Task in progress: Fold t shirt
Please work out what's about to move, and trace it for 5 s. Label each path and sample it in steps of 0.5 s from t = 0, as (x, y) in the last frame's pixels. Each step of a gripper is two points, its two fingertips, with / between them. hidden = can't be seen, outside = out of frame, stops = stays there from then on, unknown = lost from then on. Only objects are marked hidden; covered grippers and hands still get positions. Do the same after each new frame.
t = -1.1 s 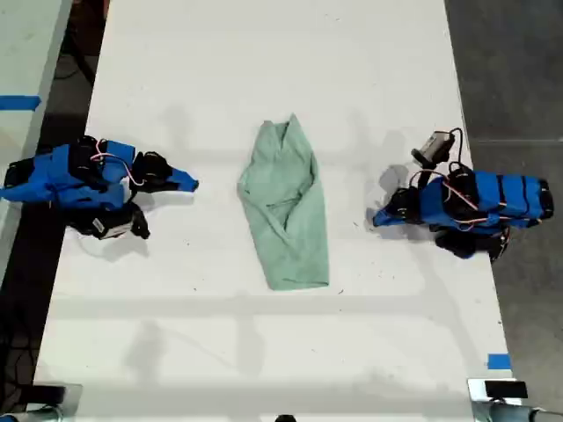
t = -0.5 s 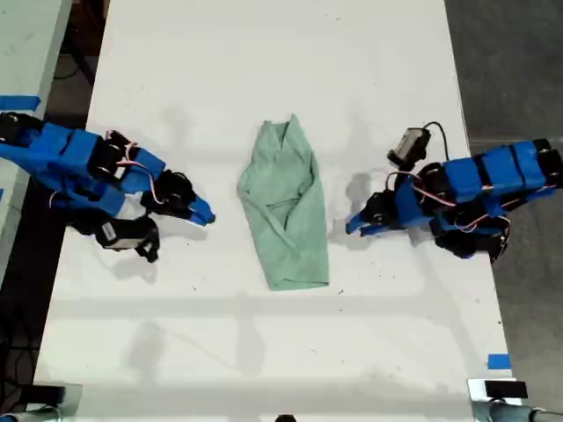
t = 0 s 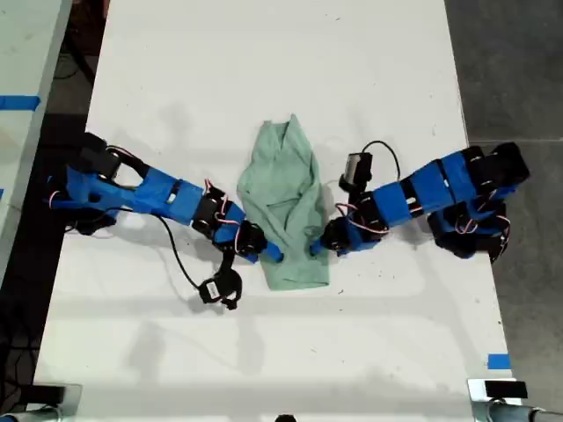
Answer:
green cloth shirt: (286, 204) (284, 207) (284, 193) (282, 182) (281, 173) stops
robot's left gripper: (267, 262)/(282, 262) (283, 269)/(284, 269) (275, 230)/(276, 230) (256, 120)/(265, 115) (200, 118)/(200, 118) (191, 208)/(192, 208) stops
robot's right gripper: (339, 251)/(321, 248) (313, 265)/(310, 265) (303, 230)/(300, 229) (331, 122)/(314, 111) (379, 146)/(378, 145) (380, 221)/(380, 221) stops

